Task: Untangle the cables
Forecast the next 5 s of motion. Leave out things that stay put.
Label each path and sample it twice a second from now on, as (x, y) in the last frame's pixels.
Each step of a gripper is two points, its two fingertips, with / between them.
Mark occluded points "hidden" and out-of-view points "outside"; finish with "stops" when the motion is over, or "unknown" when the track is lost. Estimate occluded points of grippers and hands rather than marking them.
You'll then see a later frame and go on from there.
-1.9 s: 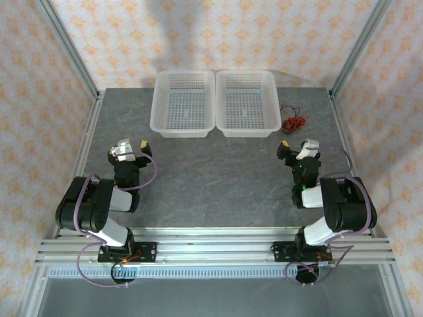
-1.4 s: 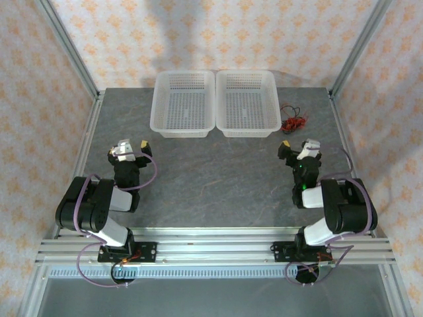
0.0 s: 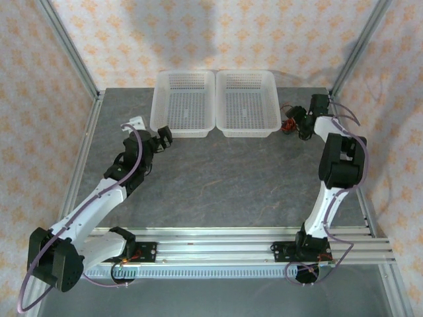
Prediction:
red cable: (291, 124) (290, 135) (289, 147) (256, 163) (221, 177) (223, 177) (227, 178) (225, 180) (225, 180) (223, 179) (219, 178)
black cable: (290, 122) (290, 134) (290, 146) (256, 165) (221, 179) (221, 178) (224, 176) (223, 180) (223, 180) (221, 178) (217, 175)
robot's left gripper: (139, 135)/(163, 128) (151, 140)/(175, 135) (160, 140)/(185, 138) (160, 137)/(185, 134) (157, 145)/(183, 142) (181, 162)/(205, 162) (209, 172)/(228, 172) (223, 165)/(239, 166) (229, 170)/(229, 170) (241, 159)/(241, 159) (229, 168)/(229, 168)
robot's right gripper: (289, 116)/(298, 130) (292, 123)/(293, 124) (298, 141)/(299, 142) (261, 159)/(262, 159) (220, 174)/(224, 175) (228, 161)/(249, 166) (249, 153)/(266, 158) (255, 149)/(269, 153) (260, 150)/(270, 154) (268, 155)/(276, 159) (265, 161)/(272, 166)

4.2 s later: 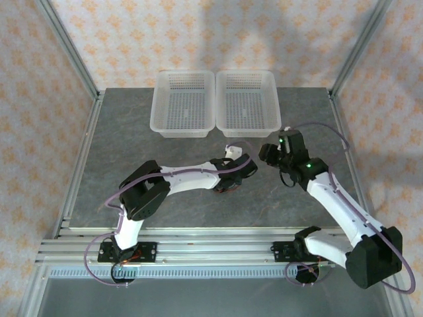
red cable: (225, 180) (221, 179) (218, 177) (214, 176) (207, 174) (203, 172) (204, 171) (204, 171) (204, 169) (205, 168) (208, 165)
black cable: (223, 180) (219, 177) (215, 174) (211, 172) (204, 175) (201, 175) (201, 174) (202, 173) (202, 168) (203, 165) (207, 161)
robot's left gripper: (229, 169)/(229, 169) (244, 156)/(244, 156) (230, 169)/(231, 169) (208, 166)/(212, 165) (187, 162)/(202, 158) (182, 169)/(201, 167) (187, 176)/(198, 174) (187, 177)/(197, 176) (185, 172)/(191, 172) (187, 167)/(193, 168) (194, 163)/(198, 163)
robot's right gripper: (264, 151)/(273, 154) (267, 156)/(275, 161) (263, 165)/(271, 170) (239, 174)/(247, 178) (229, 167)/(236, 169) (234, 161)/(241, 163) (213, 158)/(223, 161) (206, 162)/(216, 164) (210, 169)/(220, 171) stops

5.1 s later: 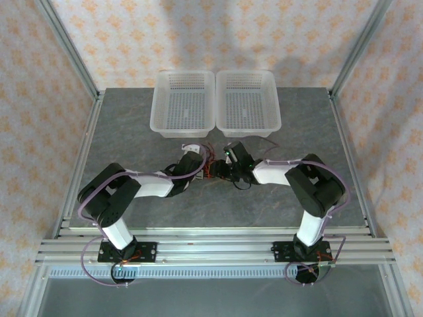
red cable: (209, 164) (214, 163) (220, 161) (225, 162) (222, 164) (219, 165) (218, 166) (223, 168) (228, 170) (230, 169) (231, 168)
black cable: (208, 160) (213, 158) (217, 155) (223, 156) (220, 157) (217, 159) (214, 162) (217, 162) (222, 163) (226, 164) (226, 161)
robot's left gripper: (196, 162)/(199, 162) (194, 157)/(202, 158) (204, 153)/(214, 154) (208, 168)/(217, 168) (208, 166)/(213, 166) (201, 169)/(201, 169) (189, 165)/(191, 164) (168, 166)/(180, 165) (199, 164)/(213, 166) (209, 171)/(222, 175) (215, 171)/(220, 172)
robot's right gripper: (210, 172)/(219, 174) (218, 172)/(218, 172) (226, 167)/(226, 167) (227, 167)/(227, 167) (228, 168)/(228, 168) (231, 167)/(231, 167) (237, 167)/(237, 167) (244, 171)/(244, 171) (244, 169)/(255, 173) (240, 175)/(250, 184) (235, 172)/(241, 182)

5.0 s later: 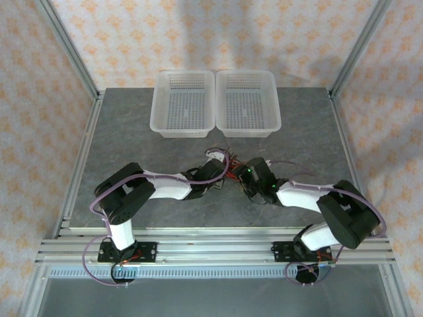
red cable: (231, 168) (229, 168) (229, 164) (231, 166) (229, 168) (229, 172) (229, 173) (234, 173) (231, 173) (224, 174) (219, 177)
black cable: (226, 161) (225, 164) (221, 168) (222, 168) (223, 169) (218, 181) (218, 182) (219, 182) (214, 184) (206, 186) (204, 187)
robot's left gripper: (215, 171)/(220, 172) (214, 175)/(214, 175) (197, 174)/(197, 174) (181, 170)/(182, 170) (160, 168)/(176, 163) (183, 152)/(205, 151) (216, 154)/(236, 160) (226, 163)/(239, 167) (218, 171)/(220, 172) (199, 170)/(208, 171) (200, 166)/(211, 167)
robot's right gripper: (235, 172)/(241, 182) (239, 175)/(240, 178) (245, 166)/(245, 166) (250, 164)/(250, 164) (253, 164)/(253, 164) (244, 160)/(258, 160) (245, 175)/(257, 183) (249, 179)/(256, 185) (255, 181)/(255, 181) (257, 168)/(257, 168) (241, 167)/(252, 170)

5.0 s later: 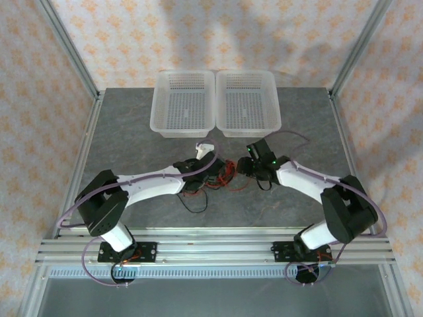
red cable: (219, 177) (213, 177) (213, 178) (214, 179) (216, 172) (218, 166) (216, 168) (214, 167) (212, 165) (210, 164) (208, 164)
black cable: (204, 187) (202, 186) (202, 186) (205, 189) (209, 186) (212, 181) (213, 181) (213, 180) (213, 179) stops
robot's left gripper: (200, 166)/(211, 167) (200, 164)/(211, 164) (208, 168)/(214, 169) (218, 173)/(218, 173) (213, 171)/(222, 172) (203, 164)/(215, 166) (195, 156)/(207, 159) (210, 159)/(215, 162) (206, 156)/(206, 156) (198, 153)/(198, 153) (195, 153)/(195, 153)
robot's right gripper: (241, 167)/(252, 170) (227, 170)/(235, 179) (224, 175)/(231, 183) (227, 180)/(231, 183) (231, 171)/(231, 171) (231, 159)/(231, 159) (228, 157)/(228, 157) (229, 161)/(229, 161) (229, 156)/(230, 155) (229, 161)/(242, 165) (214, 167)/(225, 172)

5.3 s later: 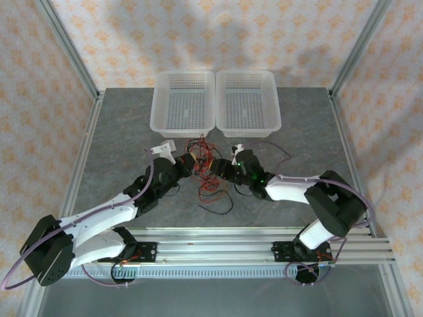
red cable: (206, 164) (203, 164) (203, 164) (206, 165) (209, 166) (213, 169) (212, 171) stops
black cable: (210, 178) (211, 174) (213, 172) (215, 172) (217, 174) (220, 176) (220, 175) (218, 175) (216, 175) (215, 174) (213, 173)
robot's left gripper: (193, 154)/(193, 154) (177, 164)/(181, 162) (164, 177)/(176, 170) (176, 163)/(188, 160) (186, 170)/(194, 168) (190, 180)/(200, 178) (186, 173)/(199, 171) (173, 159)/(187, 154) (172, 162)/(185, 157) (173, 161)/(186, 157) (176, 162)/(189, 158)
robot's right gripper: (211, 165)/(218, 168) (221, 156)/(221, 156) (236, 157)/(236, 157) (240, 163)/(252, 161) (233, 177)/(243, 179) (248, 175)/(248, 175) (253, 153)/(259, 153) (236, 169)/(248, 168) (234, 170)/(244, 168) (237, 168)/(242, 166) (235, 154)/(235, 154)

